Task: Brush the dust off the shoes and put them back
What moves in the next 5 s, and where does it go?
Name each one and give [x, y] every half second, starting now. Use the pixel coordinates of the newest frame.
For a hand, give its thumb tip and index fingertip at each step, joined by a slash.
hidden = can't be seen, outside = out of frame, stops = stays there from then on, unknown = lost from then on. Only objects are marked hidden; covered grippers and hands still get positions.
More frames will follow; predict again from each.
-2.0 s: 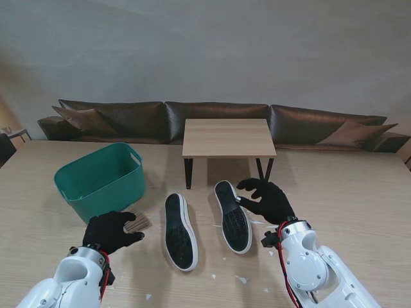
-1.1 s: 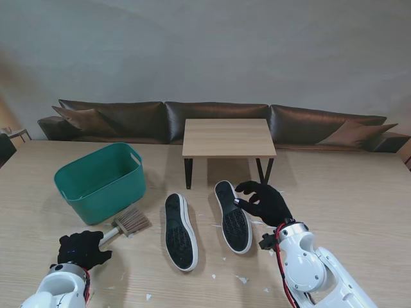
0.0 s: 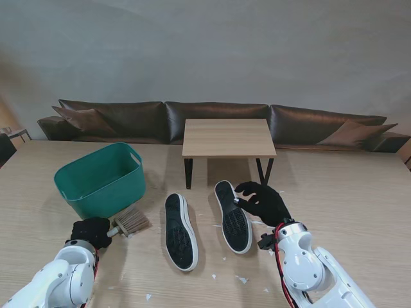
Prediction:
hand brush with brown bristles: [123, 227] [123, 226] [122, 223] [125, 225] [127, 231] [127, 233] [128, 229] [145, 217] [154, 214] [152, 218] [146, 226]
left robot hand: [110, 241]/[108, 224] [111, 237]/[114, 222] [114, 237]/[117, 222] [117, 238]/[119, 223] [115, 242]/[116, 225] [114, 244]/[115, 227] [116, 242]/[113, 224] [133, 229]/[131, 210] [143, 225]/[141, 207] [139, 230]/[138, 212] [132, 238]/[132, 219]

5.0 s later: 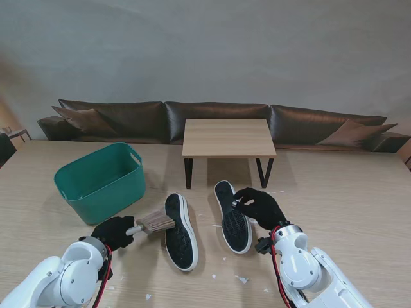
hand brush with brown bristles: [146, 226] [158, 224] [173, 229] [167, 237] [158, 243] [153, 242] [168, 215] [194, 195] [207, 191] [213, 196] [205, 198]
left robot hand: [132, 238]/[132, 219] [142, 234]/[143, 214] [159, 239]/[161, 218] [151, 247]/[152, 226] [140, 254]/[143, 233] [134, 253]/[137, 231] [152, 223]/[154, 202] [177, 201]/[179, 183] [191, 196]/[195, 177] [195, 199]/[201, 181] [188, 201]/[196, 184]
right robot hand: [233, 204]/[234, 197] [233, 204]/[234, 197] [233, 204]/[234, 197] [233, 204]/[234, 197] [233, 204]/[234, 197] [233, 204]/[234, 197] [233, 202]/[235, 195] [237, 193]/[240, 187] [241, 186]/[245, 180] [245, 184]/[249, 178] [245, 185]/[248, 179]

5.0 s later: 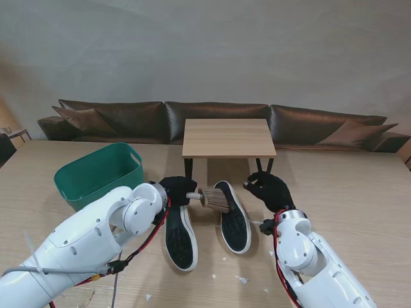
hand brush with brown bristles: [205, 198] [202, 198] [213, 203] [220, 208] [214, 212] [205, 214] [192, 213] [175, 210] [159, 211] [138, 199] [110, 175]
yellow sneaker with black sole: [233, 218] [234, 218] [234, 218] [235, 218] [242, 216] [246, 215] stops
left robot hand: [188, 201]/[196, 184] [184, 200]/[192, 184] [194, 204]/[202, 186] [201, 210]/[209, 192] [194, 214]/[202, 196] [186, 216]/[194, 198] [172, 217]/[181, 198] [155, 217]/[162, 196] [138, 221]/[144, 200] [117, 212]/[122, 189] [90, 189]/[91, 167]

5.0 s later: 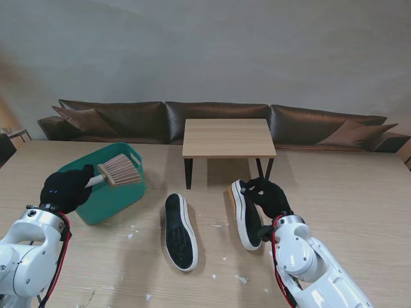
hand brush with brown bristles: [110, 175] [87, 164] [85, 166] [88, 171] [91, 175] [96, 189] hidden [95, 191] stops
left robot hand: [90, 189]/[91, 167] [70, 178]/[67, 157] [69, 179]/[67, 160] [75, 182]/[71, 163] [80, 186]/[76, 166] [87, 182]/[85, 163] [113, 187]/[115, 170] [138, 202]/[147, 186] [157, 220]/[173, 201] [165, 227]/[185, 205] [167, 227]/[189, 205]

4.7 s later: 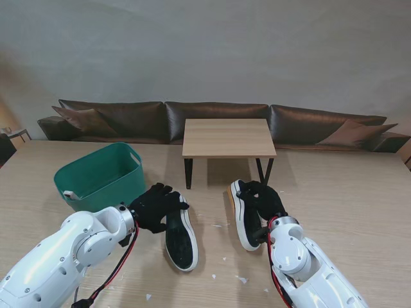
yellow sneaker with black sole: [180, 232] [182, 229] [184, 227] [184, 225] [185, 223] [186, 222] [189, 221] [186, 226] [181, 229] [181, 224] [186, 217]
left robot hand: [166, 227]/[187, 206] [167, 226]/[190, 205] [169, 226]/[193, 204] [167, 230]/[195, 205] [169, 228]/[198, 206] [170, 225]/[197, 207] [174, 222]/[200, 206] [169, 227]/[195, 210] [163, 233]/[186, 213] [164, 234]/[181, 211] [172, 235]/[182, 208]
right robot hand: [238, 193]/[243, 185] [238, 193]/[243, 185] [238, 192]/[243, 185] [238, 192]/[243, 185] [239, 192]/[244, 185] [239, 191]/[244, 184] [239, 191]/[244, 184] [241, 189]/[245, 183] [244, 187]/[247, 182] [244, 186]/[245, 178] [238, 190]/[237, 171]

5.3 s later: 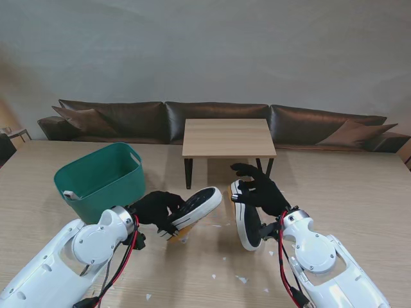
yellow sneaker with black sole: [190, 214] [200, 209] [204, 210] [205, 211] [206, 213] [207, 227] [193, 241] [182, 245] [171, 244] [165, 241] [168, 241]
left robot hand: [176, 232]/[185, 207] [188, 230]/[193, 202] [193, 231]/[198, 203] [195, 231]/[200, 203] [195, 230]/[200, 204] [189, 218]/[195, 205] [178, 221]/[182, 207] [163, 219]/[163, 212] [153, 224]/[152, 217] stops
right robot hand: [233, 197]/[232, 167] [226, 204]/[222, 167] [219, 202]/[215, 167] [213, 201]/[208, 170] [213, 200]/[213, 176] [213, 198]/[213, 188] [195, 205]/[200, 200] [182, 210]/[189, 205] [171, 210]/[181, 206] [168, 209]/[178, 206] [173, 210]/[182, 206]

